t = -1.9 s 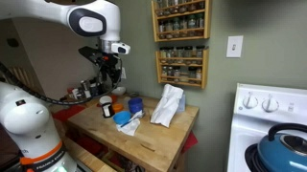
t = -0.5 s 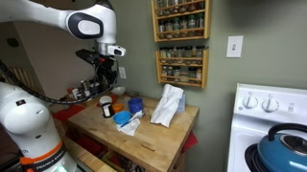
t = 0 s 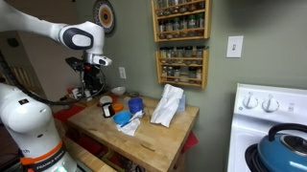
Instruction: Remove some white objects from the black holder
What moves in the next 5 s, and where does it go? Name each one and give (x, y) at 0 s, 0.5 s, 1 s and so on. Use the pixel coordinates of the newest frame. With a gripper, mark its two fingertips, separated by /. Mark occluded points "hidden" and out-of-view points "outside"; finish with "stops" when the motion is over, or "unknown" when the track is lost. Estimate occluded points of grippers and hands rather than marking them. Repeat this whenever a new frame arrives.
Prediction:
gripper: (94, 96)/(88, 90) (93, 96)/(87, 90) (89, 95)/(85, 88) (98, 94)/(95, 87) (102, 101)/(100, 95) (104, 108)/(102, 101) (103, 110)/(102, 102) (103, 109)/(103, 101) (105, 109)/(105, 102) stops

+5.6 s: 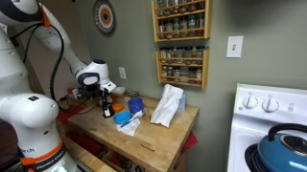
gripper: (106, 110)/(105, 102) (106, 109)/(105, 101) (106, 109)/(105, 101) (106, 108)/(106, 100) (107, 106)/(106, 98) (107, 105)/(106, 97) (106, 105)/(105, 97) (106, 104)/(106, 99) (107, 103)/(107, 98) stops

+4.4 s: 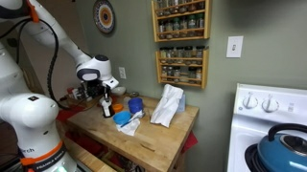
white round pad: (106, 103) (106, 103) (106, 103) (106, 101) (105, 99) (103, 97) (97, 103) (95, 109) (98, 113) (103, 114) (107, 116)
white round pad: (106, 103) (106, 103) (106, 103) (106, 101) (105, 99) (103, 97) (97, 103) (94, 109) (97, 113) (103, 114) (107, 116)
gripper: (108, 102)/(107, 99) (108, 102)/(108, 100) (109, 102)/(109, 101) (110, 101)/(110, 101) (110, 96)/(110, 96) (107, 95)/(107, 94) (99, 102)/(99, 102) (98, 109)/(98, 109) (98, 109)/(98, 109) (105, 109)/(105, 109) (110, 112)/(110, 112)

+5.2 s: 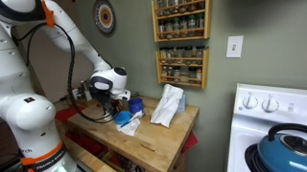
white round pad: (108, 117) (110, 118) (110, 118) (110, 117) (110, 118) (111, 119) (110, 118) (106, 118) (101, 120) stops
gripper: (111, 113)/(111, 113) (113, 117)/(113, 117) (113, 116)/(113, 116) (112, 114)/(112, 114) (113, 116)/(113, 116) (115, 118)/(115, 118) (118, 116)/(113, 112) (118, 115)/(109, 108) (117, 114)/(108, 107) (114, 112)/(105, 105) (116, 111)/(107, 105)

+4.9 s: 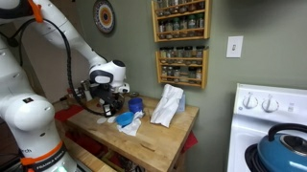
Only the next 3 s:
gripper: (115, 111)/(106, 105) (119, 113)/(110, 106) (118, 116)/(109, 109) (113, 118)/(103, 111) (108, 117)/(98, 110) (106, 116)/(96, 109) (112, 110)/(101, 104)

